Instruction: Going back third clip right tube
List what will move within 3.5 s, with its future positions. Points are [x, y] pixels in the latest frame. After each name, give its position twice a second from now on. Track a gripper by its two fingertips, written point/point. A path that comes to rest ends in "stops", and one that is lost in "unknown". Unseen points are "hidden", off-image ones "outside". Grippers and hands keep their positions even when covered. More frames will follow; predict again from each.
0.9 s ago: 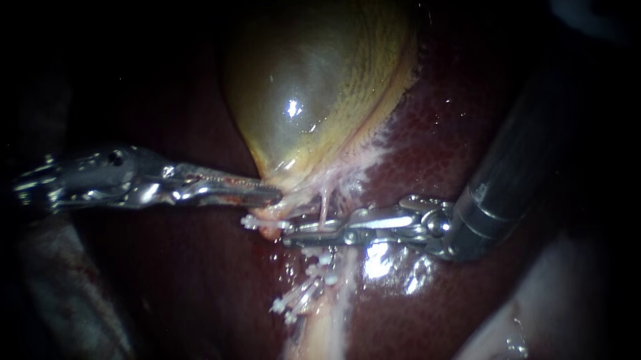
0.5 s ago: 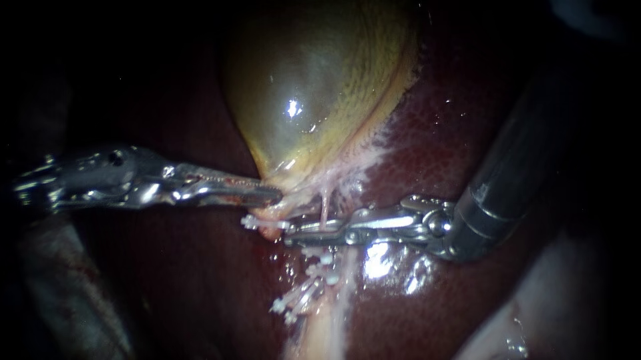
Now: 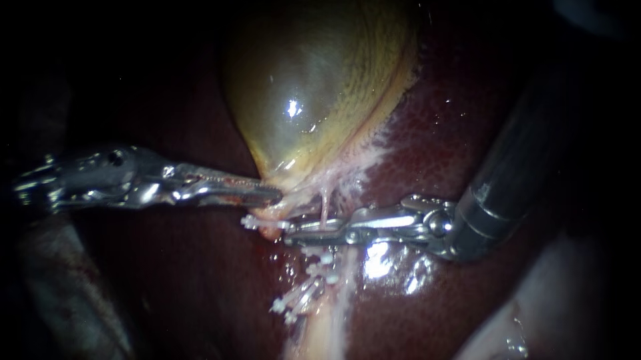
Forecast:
white surgical clip: [312, 233] [317, 233] [319, 232] [319, 231] [319, 231] [321, 231] [327, 230] [335, 230]
yellow-green gallbladder: [314, 84] [314, 84] [314, 84] [314, 84] [314, 84] [317, 84] [323, 83] [329, 84]
left gripper: [281, 193]/[277, 200] [281, 193]/[277, 200] [281, 193]/[277, 200] [282, 193]/[278, 200] [282, 193]/[278, 200] [287, 192]/[283, 200] [298, 194]/[294, 202] [312, 198]/[307, 206]
right gripper: [290, 232]/[284, 241] [299, 226]/[294, 254] [303, 222]/[298, 256] [333, 212]/[329, 248] [365, 198]/[365, 237] [396, 193]/[399, 236] stops

